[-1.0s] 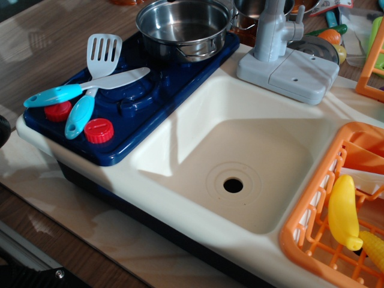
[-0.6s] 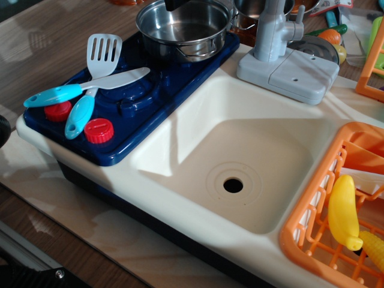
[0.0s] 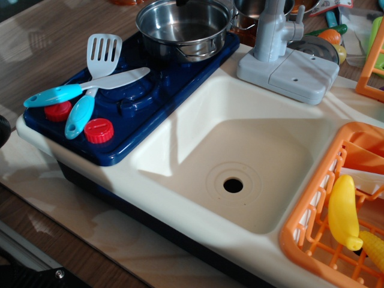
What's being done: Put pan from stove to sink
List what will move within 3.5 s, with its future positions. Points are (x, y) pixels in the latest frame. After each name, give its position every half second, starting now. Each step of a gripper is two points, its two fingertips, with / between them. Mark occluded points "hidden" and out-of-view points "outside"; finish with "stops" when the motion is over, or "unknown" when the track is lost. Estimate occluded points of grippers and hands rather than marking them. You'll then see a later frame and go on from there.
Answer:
small steel pan: (184, 29) (184, 29) (184, 29) (182, 28) (185, 26) (189, 36) (213, 92) (214, 127)
black robot gripper: (137, 0)/(180, 5) (121, 12)/(164, 21) (117, 29)/(159, 39) (130, 38)/(156, 44) (140, 24)/(149, 28) (133, 34)/(144, 37) (153, 93)/(165, 97) (153, 107)/(184, 113)

